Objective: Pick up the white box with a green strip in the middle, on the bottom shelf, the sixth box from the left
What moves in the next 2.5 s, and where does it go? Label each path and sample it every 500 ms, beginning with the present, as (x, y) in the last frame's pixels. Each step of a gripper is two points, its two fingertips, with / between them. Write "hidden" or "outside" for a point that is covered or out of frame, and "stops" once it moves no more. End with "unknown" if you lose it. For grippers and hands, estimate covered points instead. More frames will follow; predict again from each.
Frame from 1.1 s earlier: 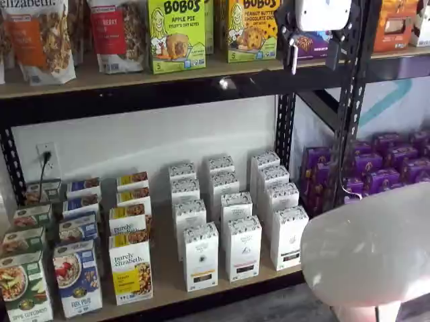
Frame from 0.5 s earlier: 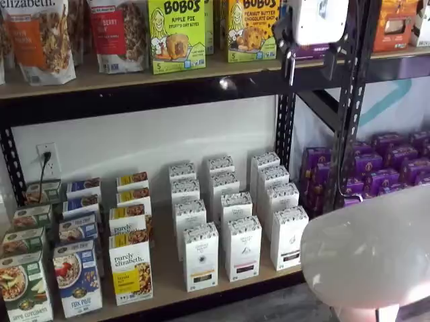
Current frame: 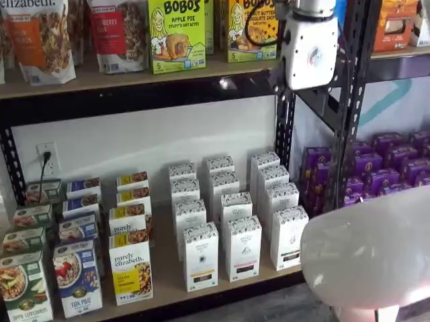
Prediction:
white robot gripper with black fingers: (280, 118)/(320, 116) (275, 167)/(310, 162) (273, 201)/(305, 196) (273, 218)/(302, 213) (273, 227)/(301, 222) (271, 230)/(298, 225)

